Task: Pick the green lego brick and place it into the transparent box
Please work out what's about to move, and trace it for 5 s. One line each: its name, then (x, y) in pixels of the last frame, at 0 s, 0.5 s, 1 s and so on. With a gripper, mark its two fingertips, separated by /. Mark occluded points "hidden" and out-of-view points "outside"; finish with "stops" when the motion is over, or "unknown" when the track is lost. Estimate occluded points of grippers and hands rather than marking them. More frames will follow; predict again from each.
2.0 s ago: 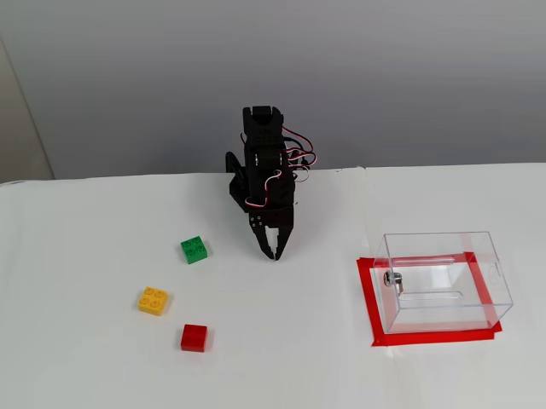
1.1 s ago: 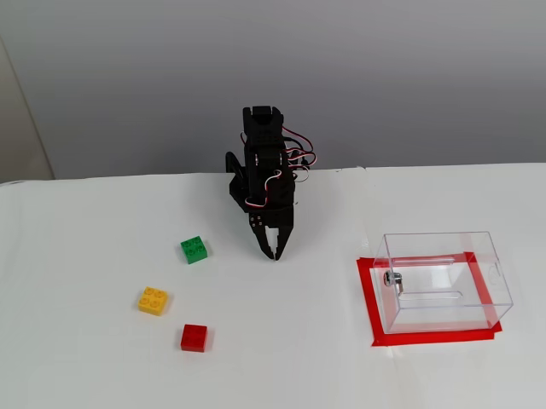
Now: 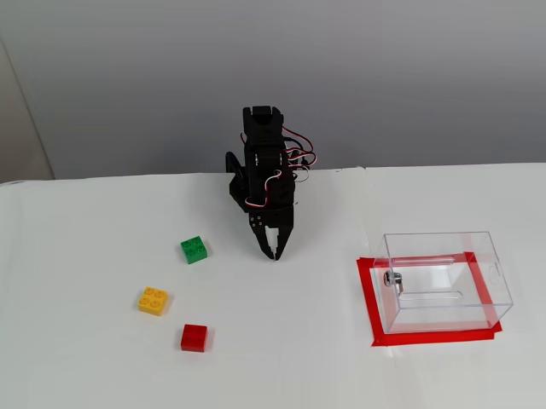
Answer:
black robot gripper: (273, 258)/(277, 259) (273, 258)/(277, 259) (273, 257)/(278, 258) (250, 246)/(254, 249) (209, 235)/(212, 238) (194, 224)/(197, 226) (198, 229)/(201, 231) (193, 231)/(200, 238) (176, 226)/(197, 245) (178, 231)/(199, 251) (183, 235)/(202, 256)

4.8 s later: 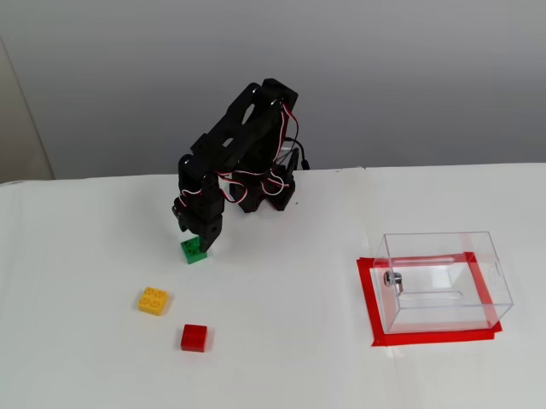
green lego brick: (194, 250) (193, 250) (186, 244) (180, 239) (186, 230) (239, 206) (292, 182) (328, 176) (364, 205) (402, 238) (448, 253)
black robot gripper: (183, 231)/(203, 252) (183, 242)/(200, 261) (176, 237)/(195, 255) (169, 232)/(190, 249) (174, 225)/(196, 239) (227, 206)/(250, 210) (280, 187)/(304, 180) (318, 185)/(339, 169) (355, 215)/(373, 196) (393, 250)/(408, 229) (441, 265)/(454, 245)

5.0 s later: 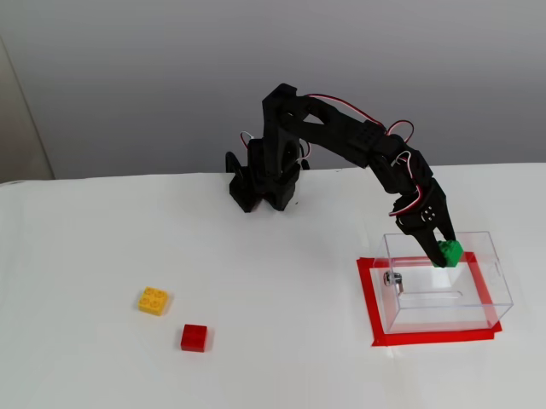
green lego brick: (448, 253) (441, 263) (435, 273) stops
black robot gripper: (441, 265)/(454, 245) (440, 273)/(455, 247) (439, 280)/(456, 250) (446, 266)/(454, 255) (438, 258)/(442, 255) (375, 254)/(380, 252) (315, 262)/(321, 262) (291, 262)/(297, 263) (272, 263)/(278, 264) stops

